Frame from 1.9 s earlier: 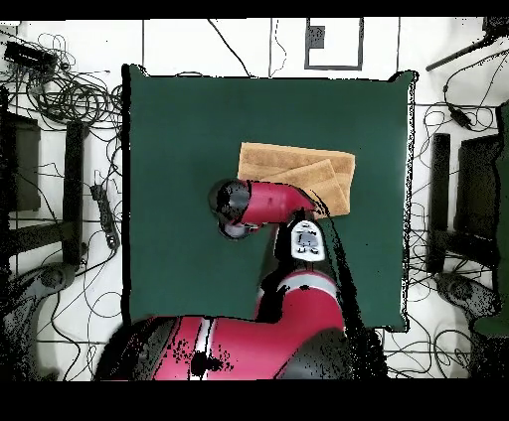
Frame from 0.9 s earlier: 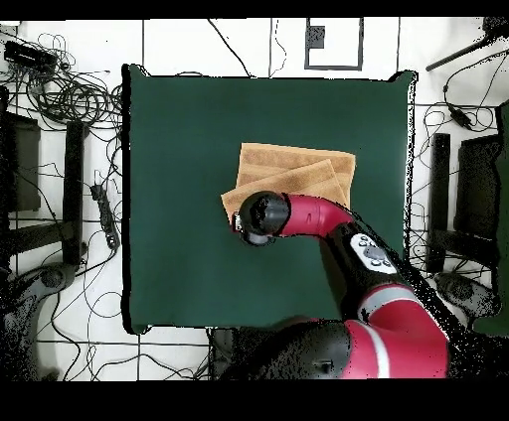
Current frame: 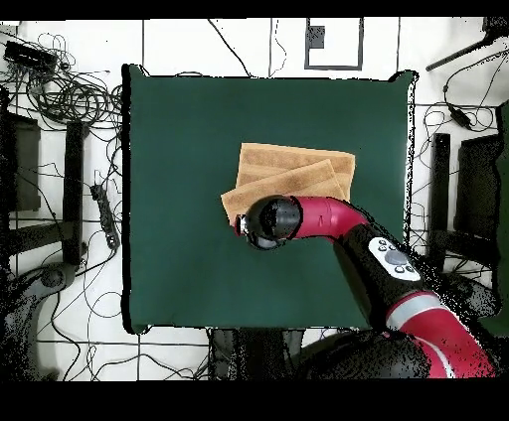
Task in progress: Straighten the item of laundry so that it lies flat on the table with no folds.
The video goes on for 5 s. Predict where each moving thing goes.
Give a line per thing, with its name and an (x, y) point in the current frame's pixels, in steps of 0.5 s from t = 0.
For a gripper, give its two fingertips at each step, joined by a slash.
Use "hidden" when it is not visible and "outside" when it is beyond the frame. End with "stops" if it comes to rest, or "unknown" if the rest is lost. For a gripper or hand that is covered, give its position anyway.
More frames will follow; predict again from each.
gripper: (245, 228)/(251, 228) (218, 220)/(235, 219) (177, 208)/(195, 206) (179, 198)/(195, 197) (201, 204)/(216, 205) (207, 202)/(222, 202) (209, 200)/(224, 200) (221, 197)/(236, 197) (227, 198)/(242, 196) (232, 200)/(247, 197) (232, 200)/(247, 197)

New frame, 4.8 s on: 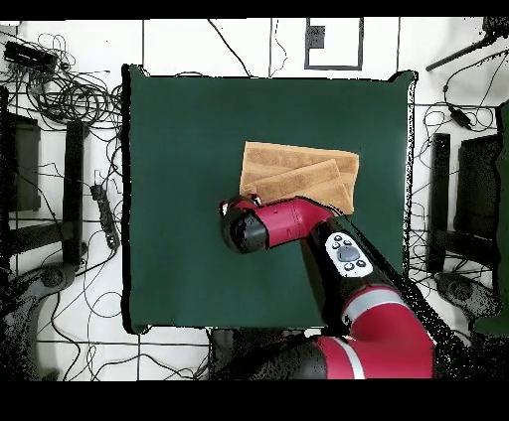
gripper: (232, 200)/(247, 197) (232, 200)/(247, 197) (232, 199)/(247, 197) (233, 200)/(247, 197) (240, 198)/(246, 197) (244, 197)/(244, 197) (244, 197)/(244, 197) (246, 198)/(246, 198) (260, 211)/(260, 211) (277, 241)/(277, 241) (278, 265)/(278, 265)

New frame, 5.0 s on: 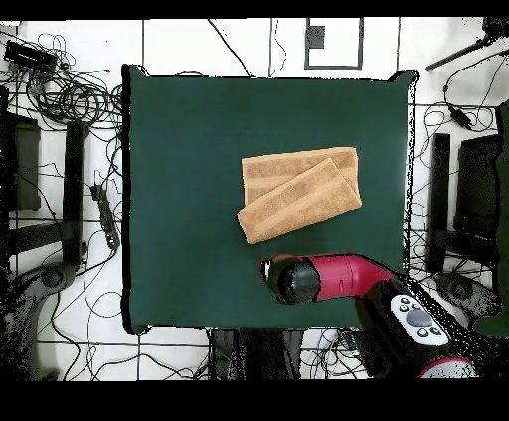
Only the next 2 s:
gripper: (278, 264)/(278, 264) (275, 271)/(275, 271) (261, 262)/(261, 262) (252, 259)/(252, 259) (252, 259)/(252, 259)

